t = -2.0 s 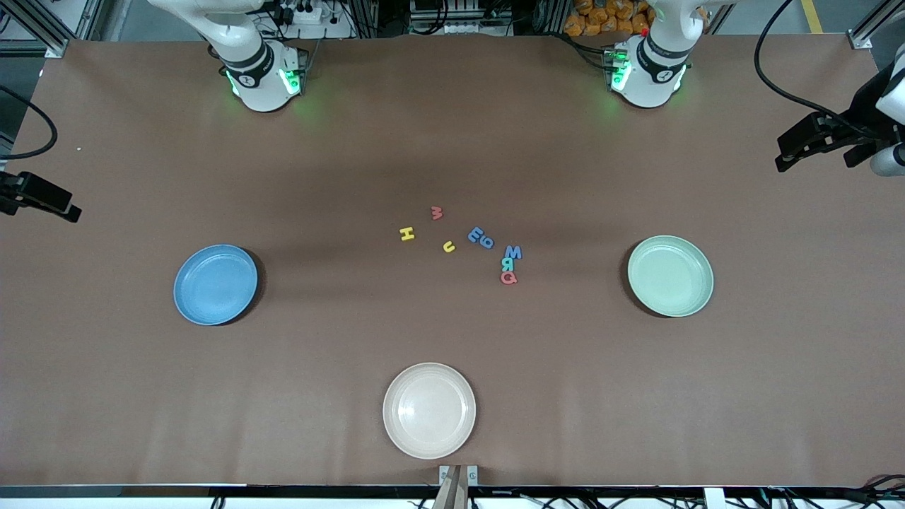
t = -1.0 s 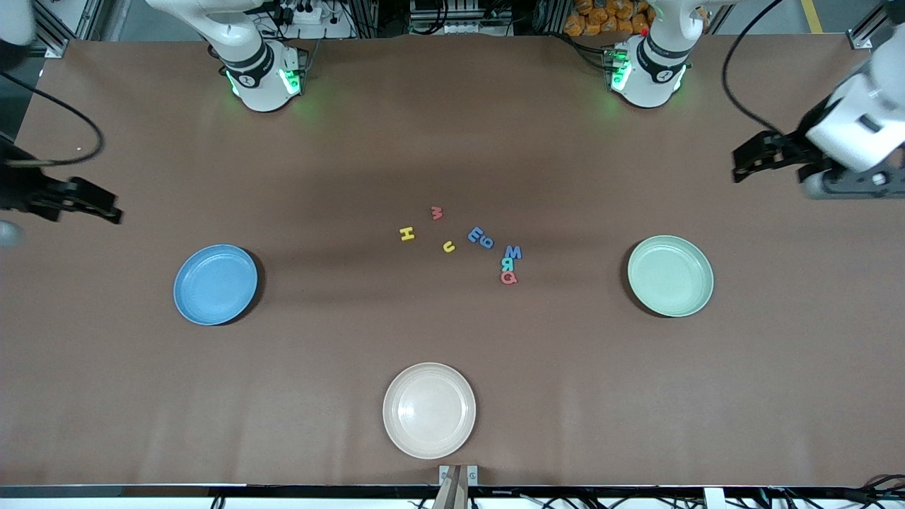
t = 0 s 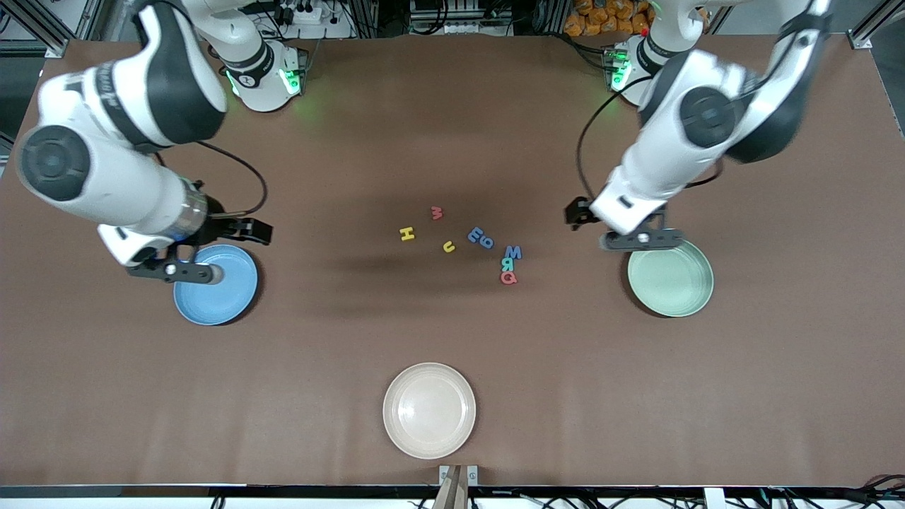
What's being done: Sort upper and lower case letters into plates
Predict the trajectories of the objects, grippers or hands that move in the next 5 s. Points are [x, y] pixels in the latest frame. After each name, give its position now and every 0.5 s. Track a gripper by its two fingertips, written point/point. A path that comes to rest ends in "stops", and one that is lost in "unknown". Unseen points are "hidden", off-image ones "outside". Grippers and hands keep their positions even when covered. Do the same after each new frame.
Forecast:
robot's left gripper: [576, 227]/[622, 225] [524, 238]/[564, 235] [506, 248]/[543, 247] [502, 250]/[538, 251] [497, 252]/[531, 253] [501, 255]/[525, 256] [504, 257]/[521, 257] [512, 261]/[528, 260] [539, 268]/[556, 265] [603, 292]/[620, 289] [657, 293]/[675, 290]
robot's right gripper: [218, 235]/[265, 239] [262, 233]/[307, 238] [315, 235]/[355, 244] [374, 225]/[410, 236] [399, 220]/[433, 231] [412, 211]/[446, 220] [416, 207]/[448, 215] [420, 208]/[446, 214] [426, 208]/[444, 212] [432, 208]/[442, 210] [420, 210]/[430, 213]

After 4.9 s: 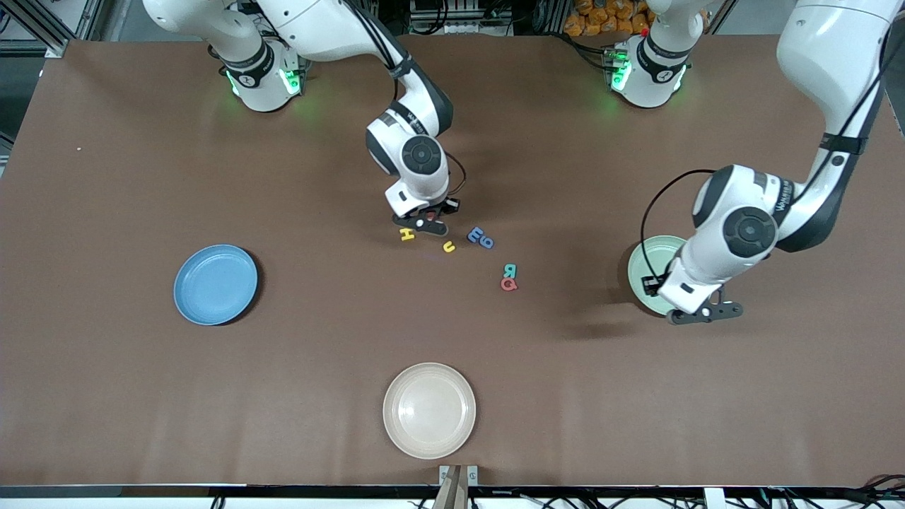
robot's left gripper: [652, 294]/[670, 291] [658, 290]/[676, 287] [643, 291]/[679, 285] [576, 273]/[617, 270] [513, 253]/[552, 256] [500, 261]/[532, 267] [497, 263]/[526, 267] [502, 267]/[521, 270] [504, 269]/[517, 271] [520, 282]/[532, 282] [578, 289]/[591, 288]
robot's right gripper: [427, 209]/[437, 212] [400, 217]/[410, 220] [340, 233]/[351, 237] [245, 263]/[256, 266] [203, 285]/[214, 288] [199, 282]/[230, 289] [209, 275]/[247, 283] [271, 258]/[307, 269] [303, 246]/[339, 258] [340, 230]/[374, 243] [367, 222]/[399, 239]

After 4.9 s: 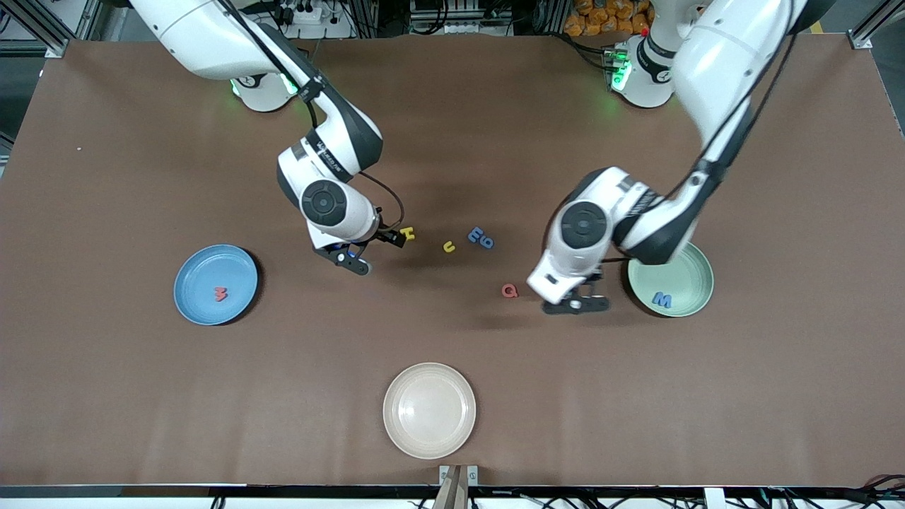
robot's left gripper: [559, 286]/[571, 285] [644, 294]/[657, 293] [660, 291]/[680, 289] [667, 294]/[712, 289] [665, 283]/[712, 277] [667, 284]/[715, 278] [667, 283]/[715, 278] [672, 274]/[722, 268] [665, 271]/[714, 266] [656, 270]/[704, 266] [639, 268]/[687, 265]
robot's right gripper: [362, 223]/[395, 239] [384, 218]/[414, 237] [390, 218]/[418, 240] [406, 218]/[435, 238] [423, 223]/[452, 241] [428, 231]/[455, 253] [430, 231]/[457, 252] [433, 234]/[456, 253] [438, 240]/[454, 252] stops

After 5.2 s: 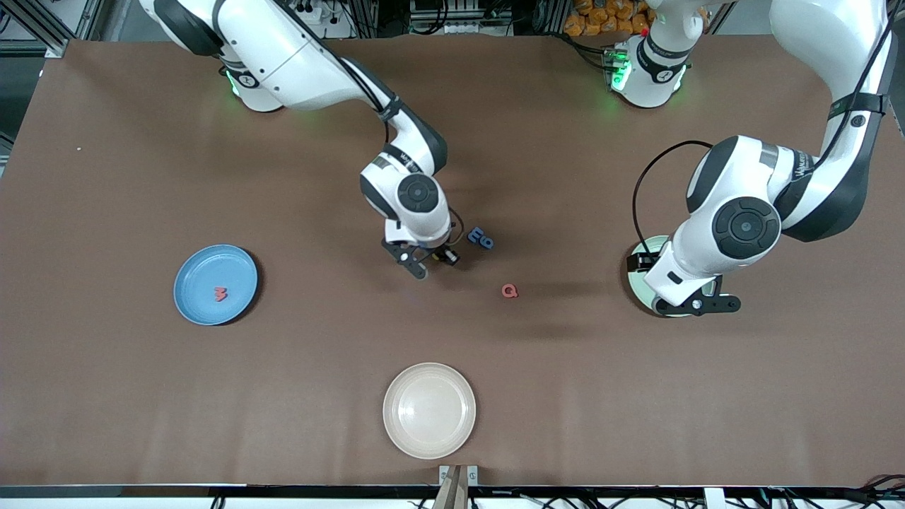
robot's left gripper: [640, 268]/[688, 266] [631, 271]/[678, 269] [588, 274]/[631, 276] [541, 285]/[581, 277] [519, 290]/[556, 277] [499, 289]/[535, 277] [496, 292]/[530, 281] [493, 289]/[526, 279] [499, 292]/[528, 282] stops
robot's right gripper: [433, 252]/[440, 258] [395, 260]/[403, 267] [349, 261]/[358, 267] [253, 275]/[264, 278] [208, 287]/[219, 289] [201, 279]/[211, 280] [188, 275]/[198, 275] [184, 275]/[202, 275] [171, 271]/[209, 271] [191, 261]/[231, 266] [232, 255]/[271, 263]

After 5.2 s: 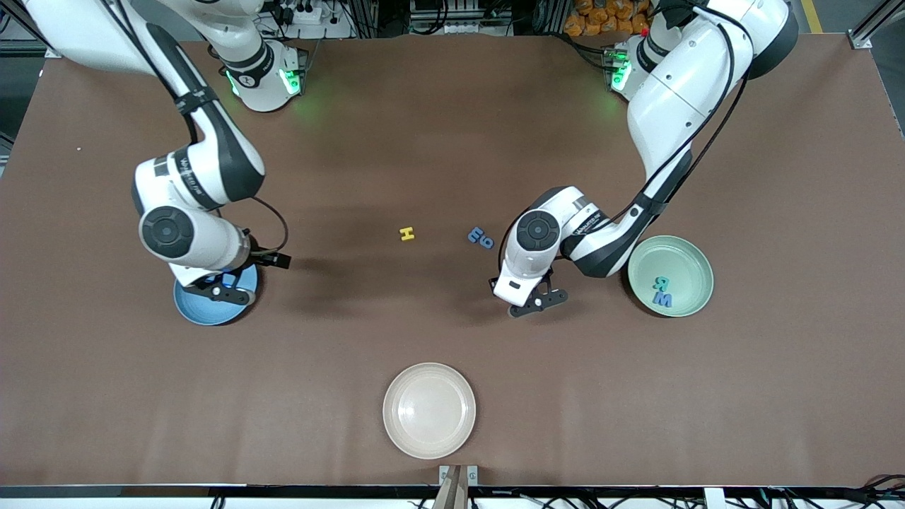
robot's left gripper: [503, 293]/[528, 284] [508, 292]/[520, 288] [529, 307]/[542, 303] [605, 307]/[620, 304] [634, 286]/[649, 283] [644, 280]/[658, 277] [649, 278]/[663, 275] [642, 280]/[670, 274] [651, 277]/[695, 267] [679, 232]/[730, 215] [685, 225]/[737, 207]
robot's right gripper: [241, 253]/[280, 262] [258, 247]/[297, 257] [297, 231]/[334, 245] [345, 228]/[379, 247] [390, 213]/[419, 236] [426, 204]/[448, 232] [445, 210]/[462, 239] [452, 218]/[465, 249] [460, 218]/[475, 248] stops

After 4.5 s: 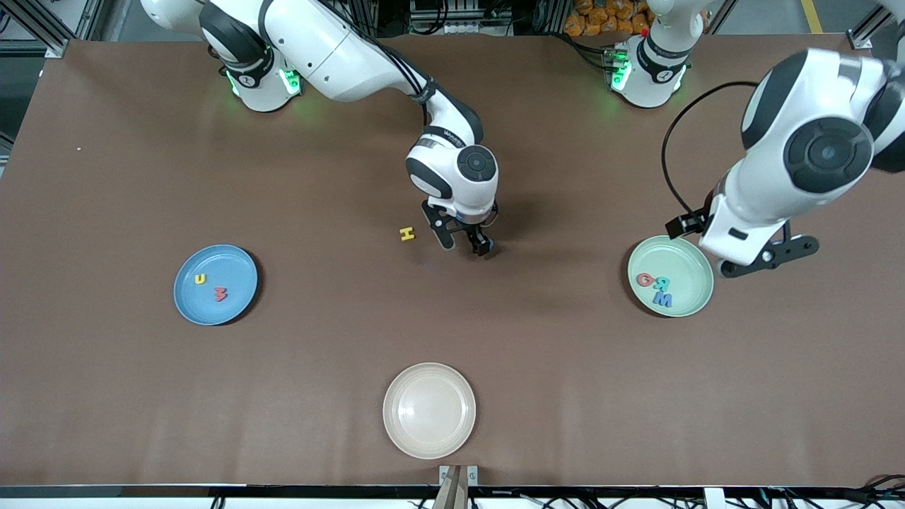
robot's left gripper: [678, 233]/[729, 216] [685, 225]/[737, 207] [685, 225]/[737, 207] [651, 220]/[703, 208] [603, 212]/[654, 206] [606, 214]/[657, 207] [606, 214]/[657, 208] [605, 215]/[656, 208] [580, 205]/[630, 200] [517, 215]/[563, 209] [464, 212]/[504, 202]
robot's right gripper: [459, 221]/[475, 250] [458, 221]/[477, 248] [465, 212]/[485, 238] [464, 223]/[479, 242] [467, 227]/[476, 238] [469, 229]/[475, 236] [454, 235]/[461, 243] [406, 245]/[413, 253] [354, 253]/[363, 260] [297, 265]/[307, 270] [249, 269]/[261, 273]

